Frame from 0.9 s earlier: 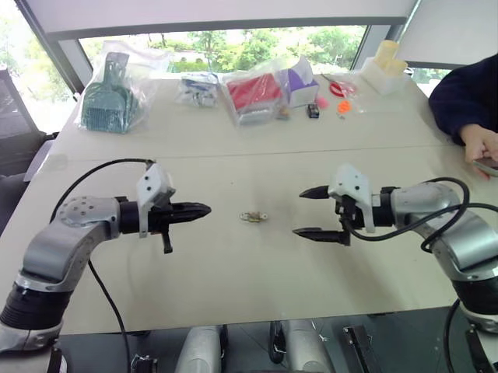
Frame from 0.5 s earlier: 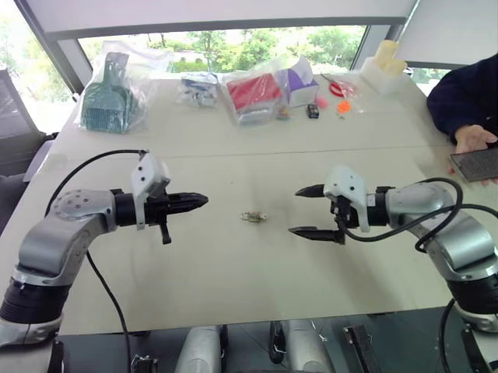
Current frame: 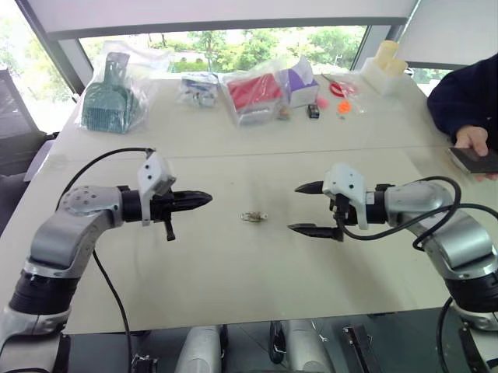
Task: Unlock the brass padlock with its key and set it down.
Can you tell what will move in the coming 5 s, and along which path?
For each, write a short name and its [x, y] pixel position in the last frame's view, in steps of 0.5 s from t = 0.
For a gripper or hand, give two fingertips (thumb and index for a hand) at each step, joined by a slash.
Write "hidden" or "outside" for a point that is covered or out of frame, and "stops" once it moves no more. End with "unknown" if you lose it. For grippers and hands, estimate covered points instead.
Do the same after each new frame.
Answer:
brass padlock: [251, 217] [251, 217] [251, 217] [251, 214] [249, 184] [248, 178] [248, 176] [249, 178] [249, 181] [247, 182] [245, 182]
small silver key: [264, 216] [264, 216] [264, 216] [264, 214] [262, 184] [262, 179] [262, 177] [263, 179] [263, 181] hidden hidden
left gripper: [212, 196]/[212, 199] [231, 188]/[233, 204] [251, 198]/[253, 225] [258, 207]/[259, 221] [257, 181]/[258, 190] [256, 175]/[258, 184] [255, 172]/[257, 182] [257, 173]/[258, 184] [258, 178]/[258, 187] [255, 177]/[256, 187] [254, 171]/[257, 191]
right gripper: [294, 190]/[287, 226] [293, 190]/[284, 226] [296, 195]/[286, 230] [298, 190]/[286, 225] [281, 165]/[271, 201] [266, 156]/[261, 186] [259, 170]/[259, 179] [259, 175]/[259, 180] [253, 164]/[253, 192] [253, 173]/[254, 186] [252, 176]/[253, 184]
human hand: [483, 154]/[493, 178] [490, 155]/[494, 177] [487, 150]/[493, 175] [469, 148]/[492, 175] [474, 150]/[491, 174] [483, 150]/[490, 174] [476, 147]/[490, 175] [471, 147]/[490, 175] [469, 148]/[490, 176] [468, 150]/[489, 176] [465, 148]/[489, 176]

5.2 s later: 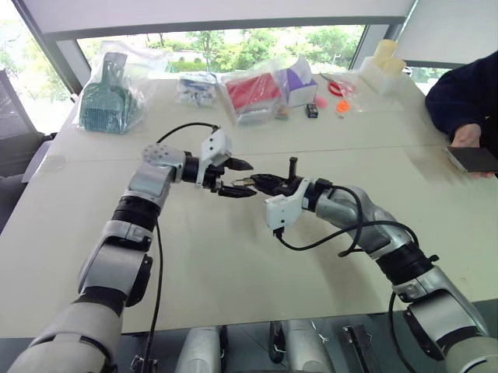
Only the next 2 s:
left gripper: [254, 168]/[258, 193] [242, 156]/[247, 178] [239, 174]/[240, 177] [236, 183]/[237, 186] [228, 183]/[228, 186]
human hand: [463, 147]/[489, 176] [467, 147]/[489, 176] [472, 148]/[489, 176] [466, 148]/[488, 176] [473, 149]/[488, 175]

